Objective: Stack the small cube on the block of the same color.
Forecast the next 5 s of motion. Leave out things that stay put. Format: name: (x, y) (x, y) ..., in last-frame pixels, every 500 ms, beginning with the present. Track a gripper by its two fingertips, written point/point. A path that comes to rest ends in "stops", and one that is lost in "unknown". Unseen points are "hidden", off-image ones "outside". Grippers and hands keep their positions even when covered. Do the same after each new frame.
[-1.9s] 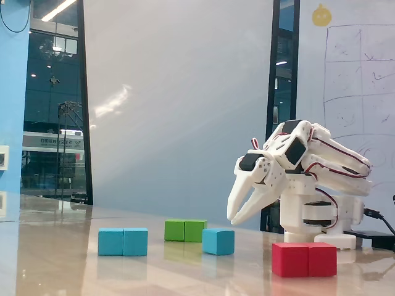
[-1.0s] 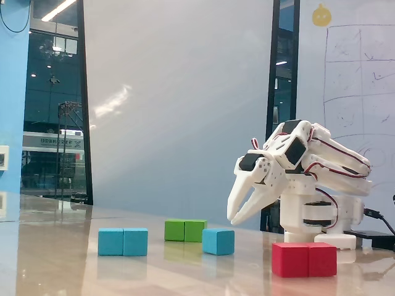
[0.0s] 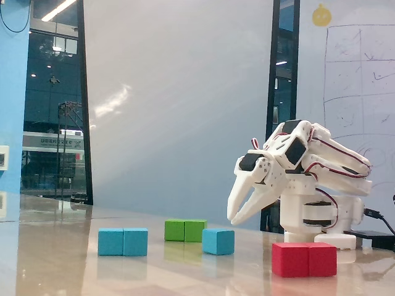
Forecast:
small blue cube: (218, 242) (218, 242) (218, 242) (218, 242) (218, 242) (218, 242) (218, 242) (217, 241) (215, 241) (210, 237) (190, 217)
white robot gripper: (230, 219)/(233, 223) (231, 210)/(235, 214) (222, 165)/(226, 170) (224, 193)/(229, 195) (218, 217)/(233, 218) (207, 224)/(236, 225) (207, 230)/(236, 231) (206, 234)/(233, 232) (205, 238)/(229, 233) (200, 236)/(223, 231) (180, 216)/(204, 212)

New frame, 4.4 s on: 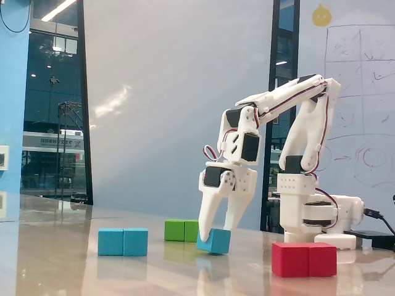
small blue cube: (214, 240) (194, 221) (175, 201) (155, 189) (138, 207) (132, 217) stops
white robot gripper: (204, 240)/(226, 234) (184, 220)/(208, 216) (164, 200)/(189, 198) (144, 188)/(170, 187) (126, 207)/(152, 205) (120, 217)/(146, 214) (117, 217)/(144, 214) (113, 219)/(144, 216) (109, 220)/(144, 219) (101, 217)/(137, 212) (110, 203)/(138, 204)

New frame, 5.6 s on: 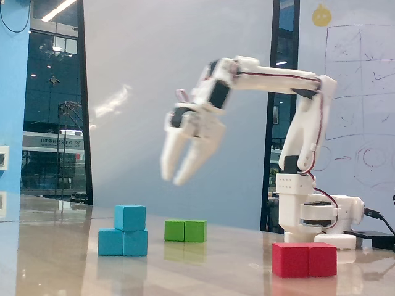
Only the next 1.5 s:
white robot gripper: (166, 180)/(177, 184) (224, 210)/(231, 216) (234, 218)/(240, 225) (232, 218)/(239, 226)

